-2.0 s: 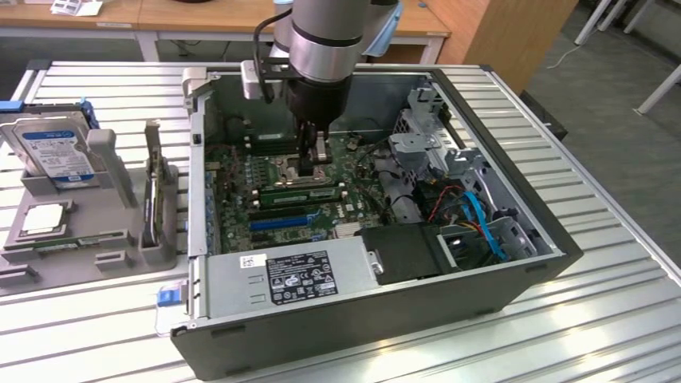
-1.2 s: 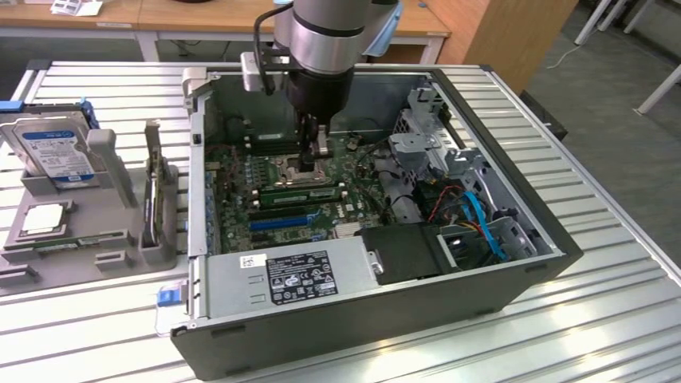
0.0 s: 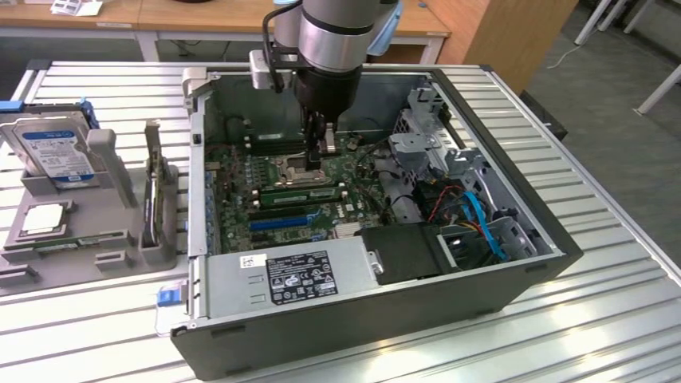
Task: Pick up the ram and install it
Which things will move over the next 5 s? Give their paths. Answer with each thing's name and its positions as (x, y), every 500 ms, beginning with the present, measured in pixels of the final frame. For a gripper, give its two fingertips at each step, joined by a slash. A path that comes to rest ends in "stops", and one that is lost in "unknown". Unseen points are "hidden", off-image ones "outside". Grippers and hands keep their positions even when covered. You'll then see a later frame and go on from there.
black gripper: (313, 169)/(313, 166) (313, 169)/(313, 166) (318, 169)/(318, 165) (327, 168)/(327, 165) (338, 167)/(338, 164) (340, 169)/(340, 166) (338, 172)/(338, 169) (337, 176)/(337, 172) (337, 179)/(337, 176) stops

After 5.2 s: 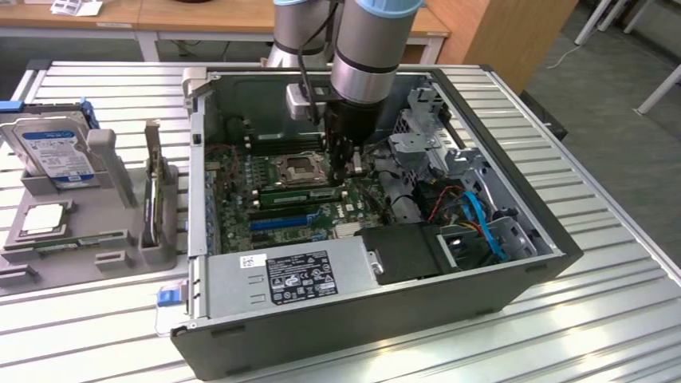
black gripper: (335, 185)/(335, 182) (335, 188)/(335, 185) (335, 190)/(335, 187) (335, 191)/(335, 188) (334, 193)/(334, 189) (334, 193)/(334, 189) (335, 189)/(335, 186) (335, 186)/(335, 183) (327, 188)/(327, 185) (317, 189)/(317, 186) (305, 190)/(305, 187)

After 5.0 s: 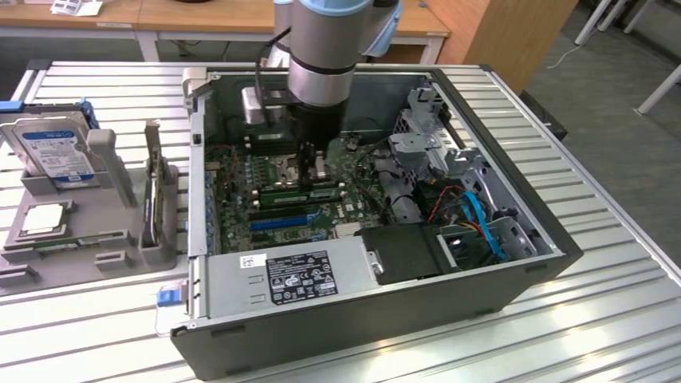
black gripper: (305, 190)/(305, 187) (295, 191)/(295, 188) (286, 191)/(286, 188) (276, 191)/(276, 188) (273, 191)/(273, 188) stops

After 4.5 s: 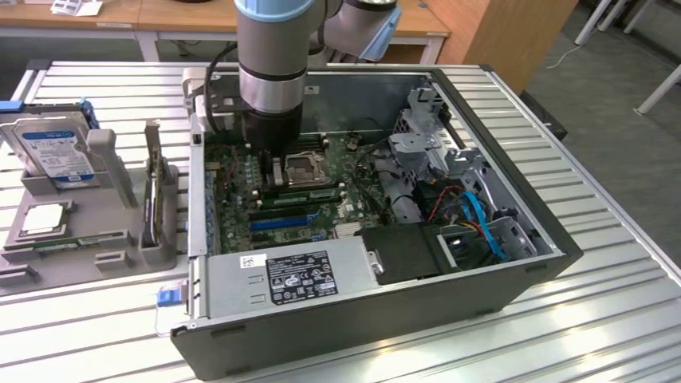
black gripper: (270, 196)/(270, 193) (270, 193)/(270, 190) (271, 190)/(271, 187) (273, 186)/(273, 183) (285, 187)/(285, 184) (295, 187)/(295, 184) (304, 186)/(304, 183) stops

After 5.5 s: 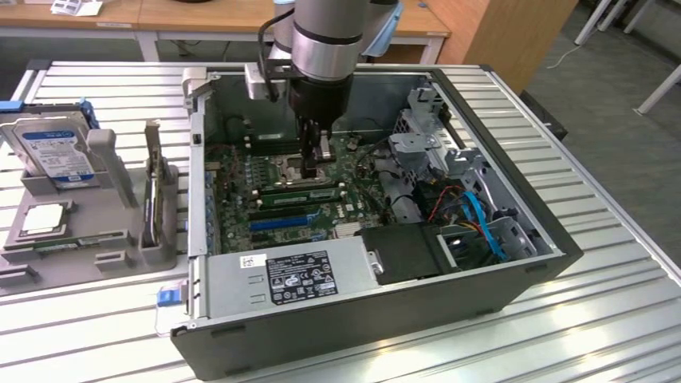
black gripper: (309, 178)/(309, 174) (312, 177)/(312, 174) (314, 173)/(314, 170) (316, 165)/(316, 161) (316, 161)/(316, 157) stops

